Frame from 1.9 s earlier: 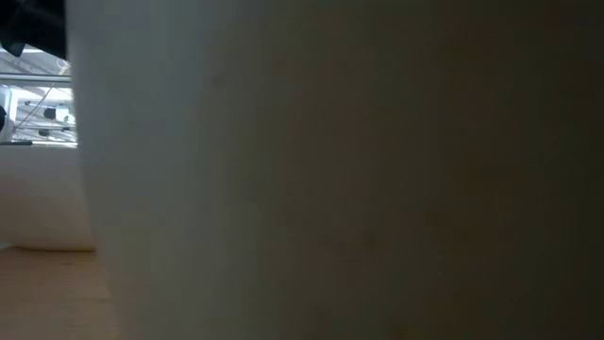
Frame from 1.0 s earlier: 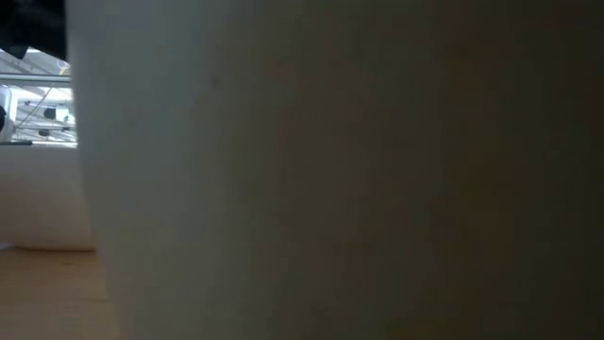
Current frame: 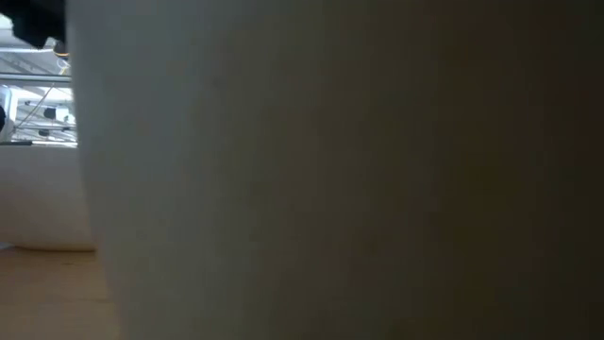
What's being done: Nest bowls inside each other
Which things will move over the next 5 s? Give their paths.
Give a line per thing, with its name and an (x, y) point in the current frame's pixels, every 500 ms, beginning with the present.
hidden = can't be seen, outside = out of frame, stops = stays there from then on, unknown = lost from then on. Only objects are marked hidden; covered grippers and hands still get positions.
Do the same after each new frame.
white bowl: (53, 197) (53, 197) (53, 197) (53, 197) (74, 198) (96, 198) (113, 198) hidden hidden hidden hidden

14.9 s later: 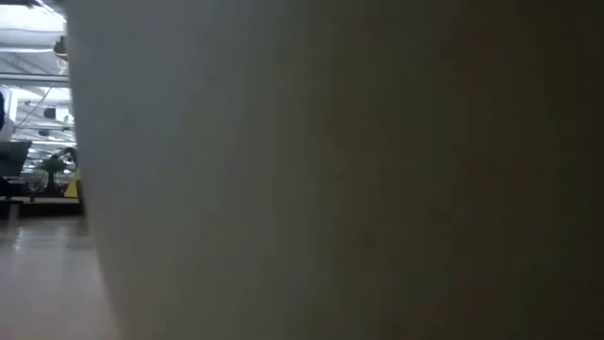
white bowl: (342, 170) (342, 170) (342, 170) (342, 170) (342, 170) (342, 170) (342, 170) (342, 170) (342, 170) (337, 170) (325, 169)

